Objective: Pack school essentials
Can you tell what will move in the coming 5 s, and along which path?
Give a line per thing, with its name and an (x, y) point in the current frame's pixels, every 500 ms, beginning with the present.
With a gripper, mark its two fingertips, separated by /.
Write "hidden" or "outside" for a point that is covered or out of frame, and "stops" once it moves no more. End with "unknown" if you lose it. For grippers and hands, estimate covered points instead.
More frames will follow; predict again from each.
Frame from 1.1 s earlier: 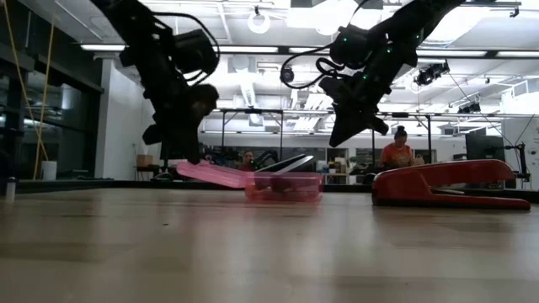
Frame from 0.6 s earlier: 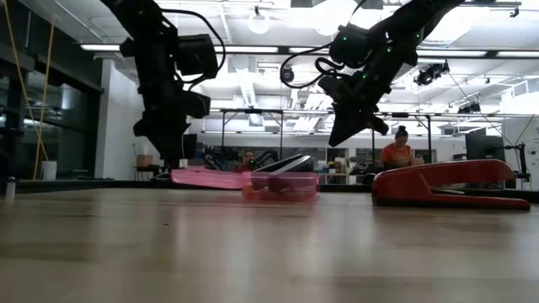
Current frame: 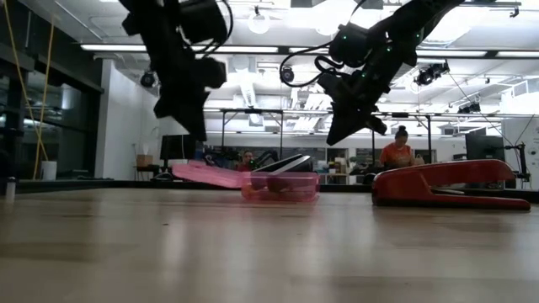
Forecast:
robot's left gripper: (203, 144)/(203, 144) (199, 177)/(199, 177) (187, 173)/(187, 173) (227, 95)/(227, 95) outside outside (145, 7)/(145, 7) (134, 64)/(134, 64) stops
robot's right gripper: (330, 142)/(330, 142) (328, 141)/(328, 141) (326, 140)/(326, 140) (331, 91)/(331, 91) outside outside outside outside outside outside (428, 36)/(428, 36)

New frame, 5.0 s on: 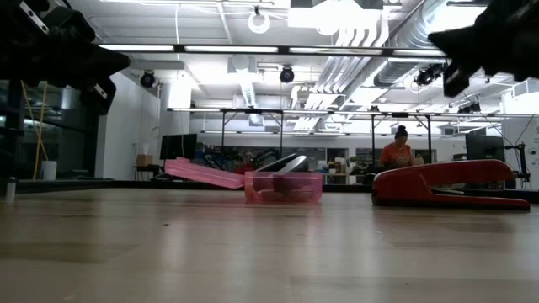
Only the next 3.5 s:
robot's right gripper: (428, 36)/(428, 36) (416, 84)/(416, 84) stops

